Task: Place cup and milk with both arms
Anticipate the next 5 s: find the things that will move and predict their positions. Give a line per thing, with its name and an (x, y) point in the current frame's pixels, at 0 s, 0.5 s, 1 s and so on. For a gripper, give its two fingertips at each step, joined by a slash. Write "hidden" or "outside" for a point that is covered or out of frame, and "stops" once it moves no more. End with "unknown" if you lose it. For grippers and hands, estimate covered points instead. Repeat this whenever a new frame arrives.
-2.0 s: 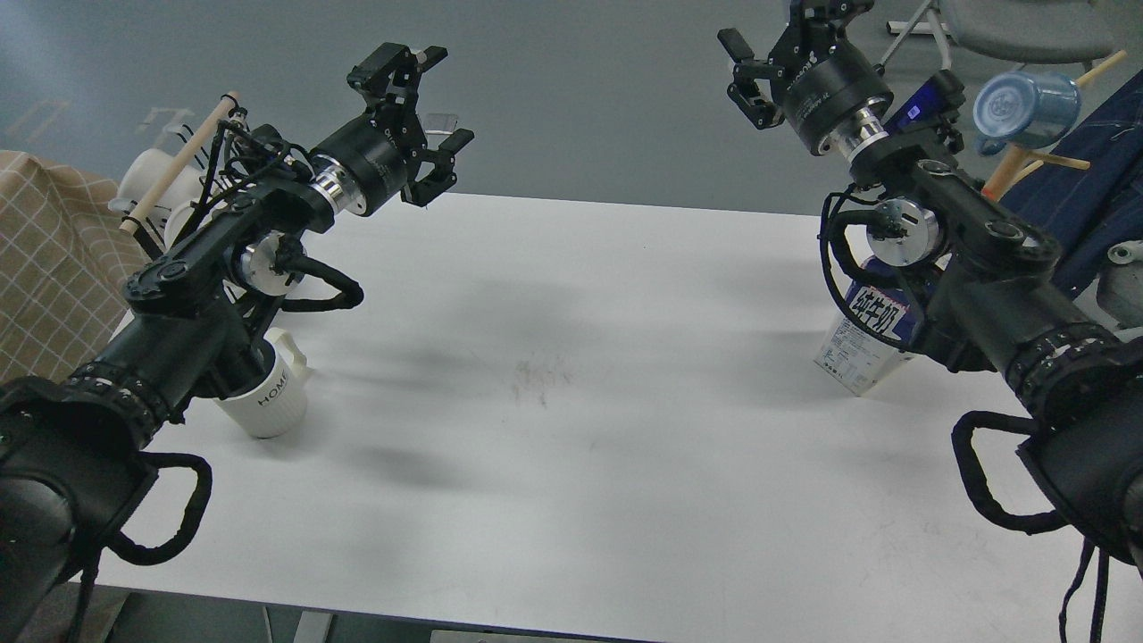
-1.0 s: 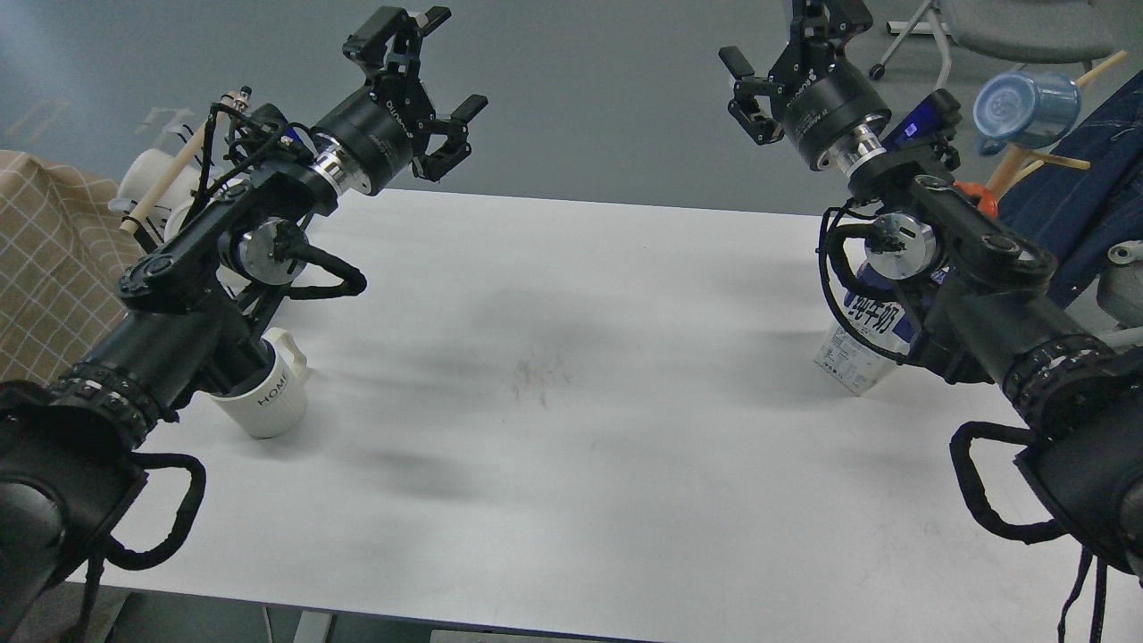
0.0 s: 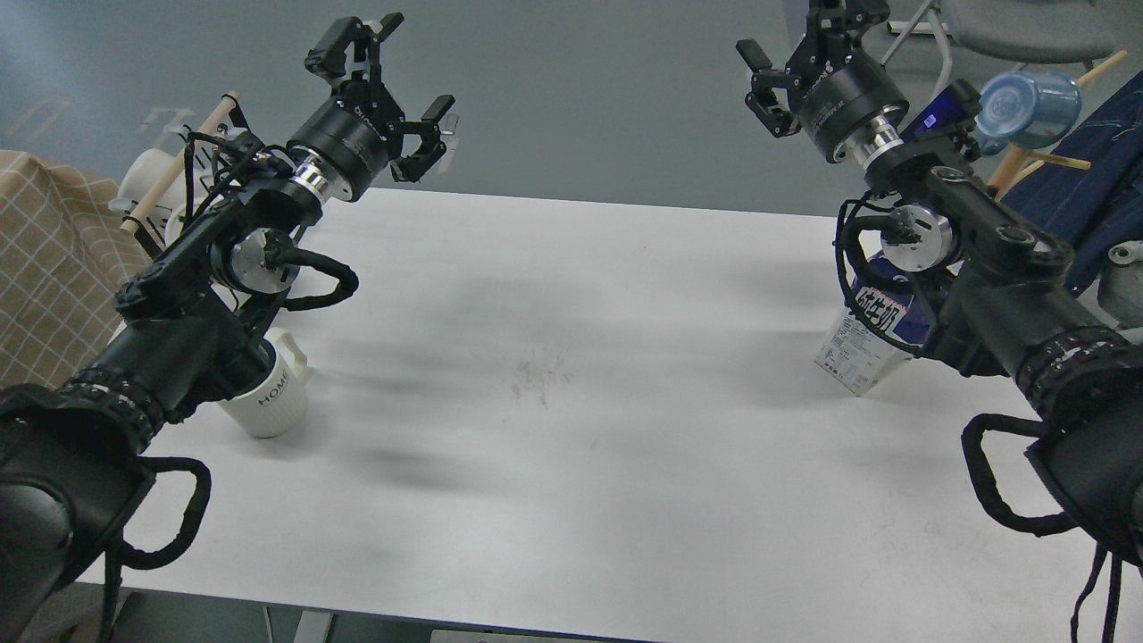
white HOME mug: (257, 384) (257, 384) (257, 384) (257, 384) (257, 384) (257, 384) (257, 384) (258, 383) (260, 381) (333, 358) (437, 310)
robot's left gripper: (396, 21)/(444, 96) (410, 19)/(458, 95) (423, 29)/(462, 107) (382, 160)/(350, 200) (229, 319)/(169, 314) (234, 360)/(176, 355) (230, 363)/(171, 362) (243, 373)/(204, 373) (216, 379)/(216, 379) (295, 347)/(295, 347) (412, 284)/(412, 284)
robot's right gripper: outside/(742, 41) outside/(741, 47) outside/(739, 47) outside/(730, 45) outside/(725, 51) outside/(724, 50) outside/(725, 48) outside/(725, 50) outside/(725, 50) outside/(726, 50) outside/(715, 63)

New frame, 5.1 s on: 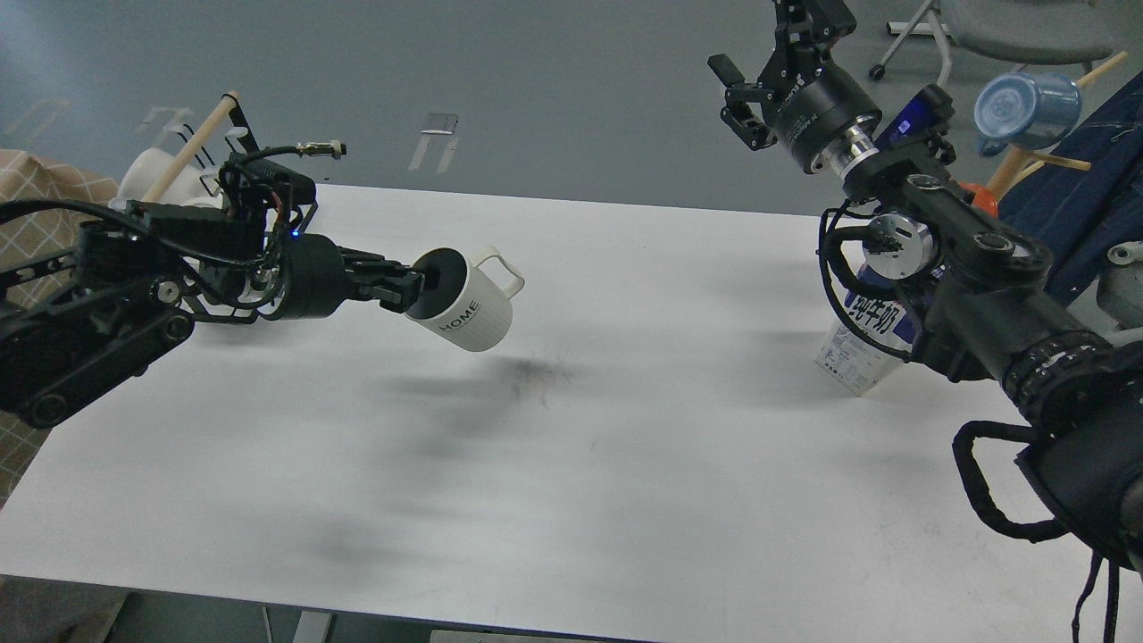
white HOME mug: (463, 298) (489, 321) (511, 347) (525, 356) (537, 353) stops
robot's left gripper: (429, 280)/(429, 280) (488, 329)/(488, 329) (501, 332)/(501, 332) (501, 331)/(501, 331) (525, 341)/(493, 313) (539, 322)/(493, 282) (464, 67)/(412, 88) outside/(440, 2) outside/(458, 8) outside/(471, 27) outside/(476, 37)
robot's right gripper: outside/(715, 57) outside/(718, 44) outside/(717, 34) outside/(719, 37) outside/(719, 37) outside/(719, 39) outside outside (1081, 126)/(1141, 124) (1015, 302)/(1086, 264) (931, 343)/(992, 309)

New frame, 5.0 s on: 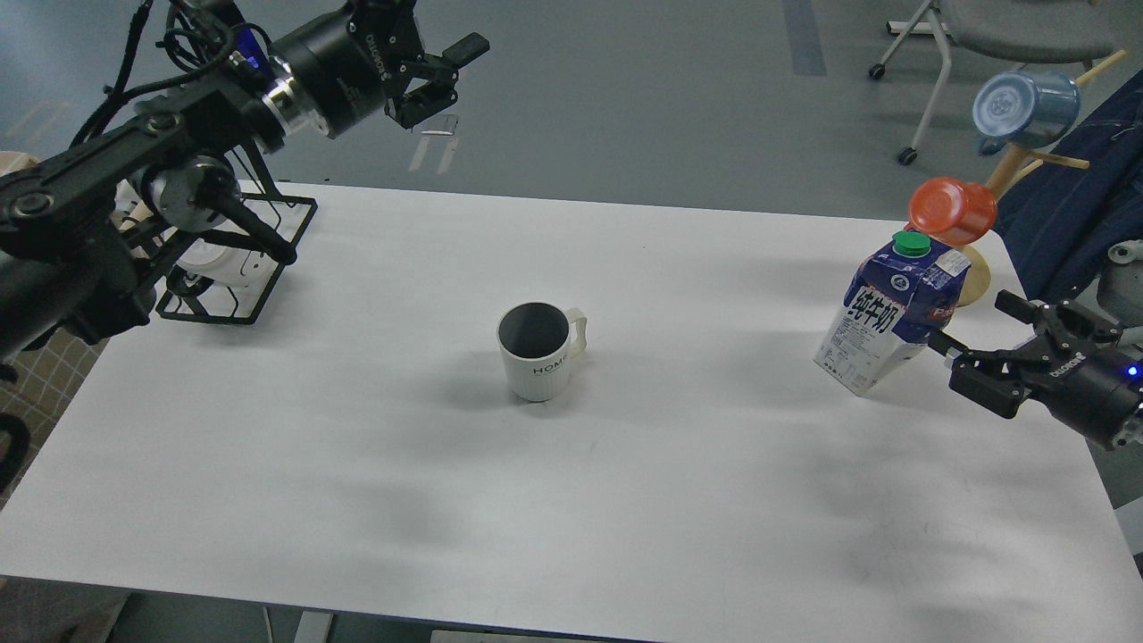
blue and white milk carton: (891, 313) (891, 313) (891, 313) (889, 306) (835, 256) (710, 306) (650, 318) (632, 320) stops
robot's right gripper: (936, 342)/(997, 308) (903, 341)/(956, 314) (883, 324)/(912, 309) (894, 316)/(894, 316) (841, 267)/(841, 267) (717, 318)/(717, 318) (660, 326)/(660, 326) (637, 333)/(648, 321) (626, 351)/(660, 313) (667, 349)/(704, 307) (736, 331)/(773, 291)

